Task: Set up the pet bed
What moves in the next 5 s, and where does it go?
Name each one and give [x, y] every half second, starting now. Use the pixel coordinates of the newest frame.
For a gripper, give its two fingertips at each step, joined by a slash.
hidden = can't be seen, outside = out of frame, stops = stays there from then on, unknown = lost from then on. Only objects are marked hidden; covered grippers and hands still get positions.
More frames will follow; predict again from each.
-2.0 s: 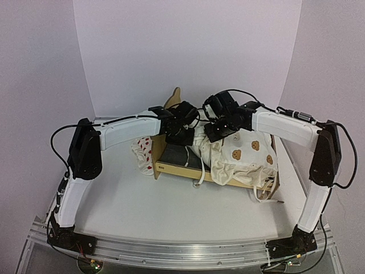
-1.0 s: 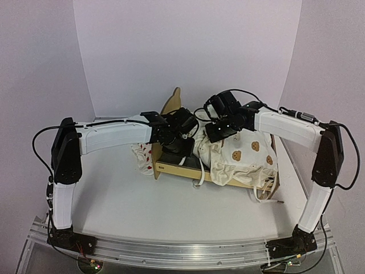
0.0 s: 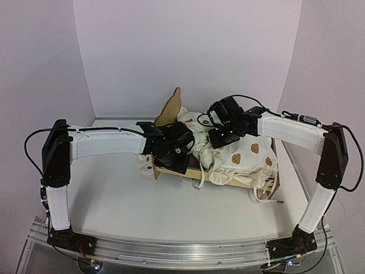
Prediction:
robot's left gripper: [168, 164]/[185, 169] [158, 187]/[174, 195] [168, 184]/[183, 190] [170, 182]/[182, 186] [176, 176]/[183, 178] [178, 176]/[178, 176] [172, 180]/[172, 180] [169, 180]/[181, 185] [175, 175]/[185, 178] [181, 173]/[182, 173] [179, 175]/[179, 175]
robot's right gripper: [215, 141]/[215, 141] [213, 142]/[213, 142] [212, 143]/[212, 143] [212, 145]/[212, 145] [212, 147]/[212, 147] [212, 148]/[212, 148] [210, 149]/[210, 149] stops

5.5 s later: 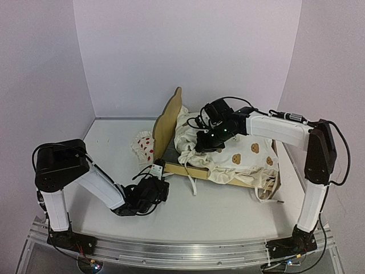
robot's left gripper: [163, 178]/[163, 178] [137, 175]/[137, 175] [128, 183]/[128, 183] [126, 185]/[126, 185] [127, 188]/[127, 188] [127, 186]/[127, 186] [127, 182]/[127, 182] [126, 183]/[126, 183] [127, 180]/[127, 180] [126, 181]/[126, 181] [136, 187]/[136, 187]
robot's right gripper: [196, 151]/[196, 151] [179, 148]/[179, 148] [167, 147]/[182, 147] [167, 164]/[182, 158] [170, 190]/[181, 185] [169, 186]/[170, 186] [133, 176]/[133, 176] [162, 201]/[162, 201] [140, 174]/[140, 174] [167, 202]/[175, 200] [164, 202]/[167, 202]

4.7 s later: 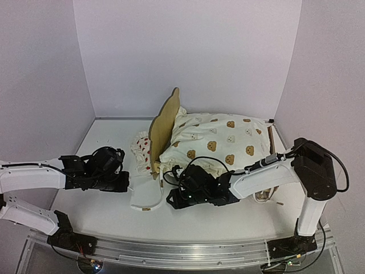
robot's left gripper: [127, 183]/[127, 183] [137, 189]/[137, 189] [136, 190]/[136, 190] [141, 192]/[141, 192] [150, 207]/[159, 207] [130, 202]/[147, 203] [131, 208]/[140, 209] [137, 210]/[138, 210] [141, 195]/[141, 195] [157, 202]/[157, 202] [172, 217]/[173, 217]
robot's right gripper: [167, 200]/[176, 199] [164, 206]/[166, 205] [145, 204]/[145, 203] [164, 201]/[166, 201] [178, 186]/[180, 185] [161, 181]/[165, 180] [162, 184]/[166, 183] [169, 185]/[173, 184] [172, 181]/[176, 180] [181, 178]/[185, 177] [186, 180]/[190, 179]

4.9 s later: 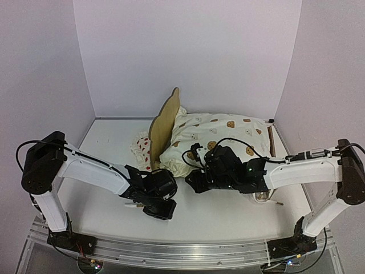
robot's left gripper: [171, 217]/[171, 217] [164, 213]/[177, 215] [132, 199]/[147, 200] [123, 203]/[134, 203] [125, 202]/[138, 202] [130, 203]/[135, 203] [133, 202]/[134, 202] [135, 200]/[135, 200] [150, 182]/[150, 182] [161, 173]/[162, 173] [163, 182]/[163, 182]
robot's right gripper: [186, 180]/[190, 179] [186, 179]/[190, 178] [172, 182]/[177, 180] [160, 185]/[167, 183] [161, 185]/[168, 183] [161, 185]/[167, 182] [159, 184]/[165, 181] [161, 184]/[164, 183] [166, 186]/[166, 186] [172, 183]/[172, 183] [169, 183]/[169, 183]

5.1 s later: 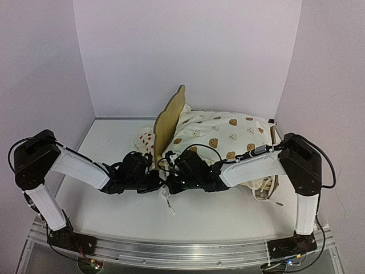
robot's left gripper: [163, 182]/[163, 182] [167, 179]/[167, 179] [169, 179]/[169, 179] [169, 179]/[169, 179] [169, 178]/[169, 178] [169, 173]/[169, 173] [169, 171]/[169, 171] [169, 168]/[169, 168] [169, 167]/[169, 167] [156, 167]/[167, 162] [147, 177]/[159, 177]
robot's right gripper: [167, 183]/[167, 183] [166, 182]/[168, 182] [171, 179]/[177, 177] [177, 182]/[179, 181] [172, 184]/[175, 182] [168, 183]/[172, 180] [166, 181]/[172, 177] [165, 175]/[171, 170] [167, 173]/[167, 173] [171, 175]/[171, 175] [175, 175]/[175, 175]

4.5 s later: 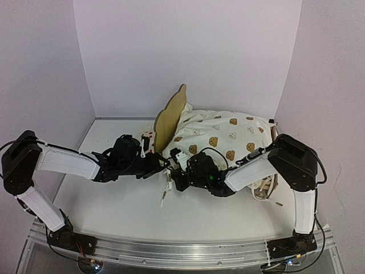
robot's left gripper: [159, 168]/[169, 163] [145, 175]/[157, 174] [159, 191]/[171, 194] [164, 195]/[173, 198] [171, 193]/[171, 193] [162, 183]/[162, 183] [139, 168]/[139, 168] [146, 166]/[147, 166] [148, 165]/[148, 165] [129, 155]/[135, 154] [123, 129]/[140, 126]
robot's right gripper: [170, 174]/[170, 174] [175, 176]/[175, 176] [174, 172]/[174, 172] [173, 168]/[173, 168] [174, 166]/[174, 166] [176, 159]/[176, 159] [190, 141]/[190, 141] [224, 142]/[224, 142] [227, 146]/[227, 146] [184, 142]/[188, 140] [218, 136]/[239, 134]

